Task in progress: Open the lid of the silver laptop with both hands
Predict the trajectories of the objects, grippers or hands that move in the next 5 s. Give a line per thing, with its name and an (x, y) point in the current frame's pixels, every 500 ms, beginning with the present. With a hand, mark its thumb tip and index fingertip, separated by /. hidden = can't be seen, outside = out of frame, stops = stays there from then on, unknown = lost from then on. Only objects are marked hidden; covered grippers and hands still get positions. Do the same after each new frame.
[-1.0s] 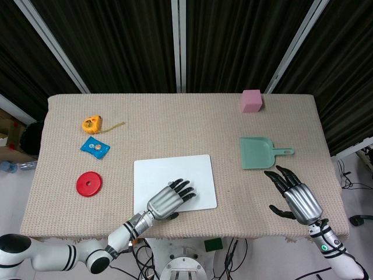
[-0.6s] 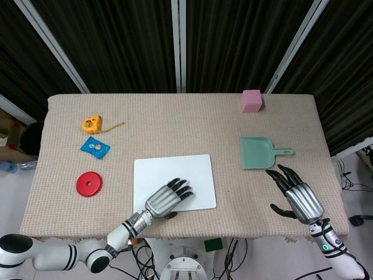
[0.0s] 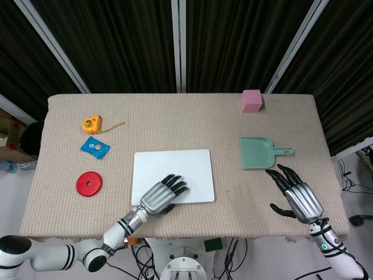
silver laptop: (173, 177) (170, 167) (168, 160) (168, 159) (168, 158) (169, 155) (170, 152) (171, 145) (171, 142) stops
left robot hand: (175, 205)/(189, 189) (170, 190)/(181, 174) (167, 175)/(176, 159) (168, 174)/(177, 157) (168, 169)/(177, 153) (167, 156)/(176, 138) (165, 136)/(174, 117) (159, 113)/(166, 95) (150, 103)/(154, 86) (139, 104)/(143, 87) (94, 144)/(95, 121)
right robot hand: (270, 204)/(265, 170) (263, 207)/(256, 175) (240, 208)/(227, 182) (214, 204)/(199, 182) (203, 202)/(187, 182) (199, 202)/(183, 182) (197, 201)/(181, 182) (196, 200)/(180, 181) (200, 198)/(185, 178) (212, 194)/(197, 172) (259, 195)/(251, 166)

